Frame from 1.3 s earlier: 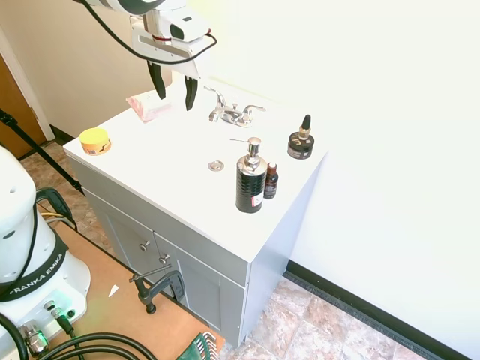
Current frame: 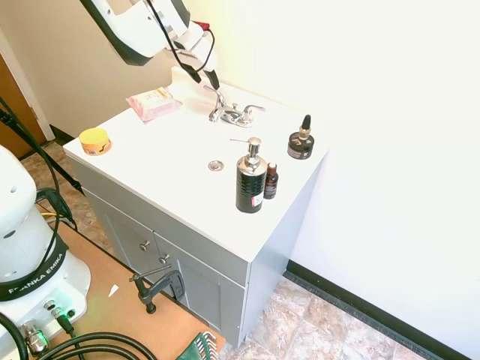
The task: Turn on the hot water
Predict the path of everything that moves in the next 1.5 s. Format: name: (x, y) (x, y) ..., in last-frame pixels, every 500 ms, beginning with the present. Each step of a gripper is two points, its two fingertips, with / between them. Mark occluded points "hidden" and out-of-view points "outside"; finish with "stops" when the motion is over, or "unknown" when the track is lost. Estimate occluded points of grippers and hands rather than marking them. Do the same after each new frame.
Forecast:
robot gripper: (199, 83)/(217, 89) (211, 84)/(228, 90) (209, 90)/(227, 97) (206, 97)/(224, 105)

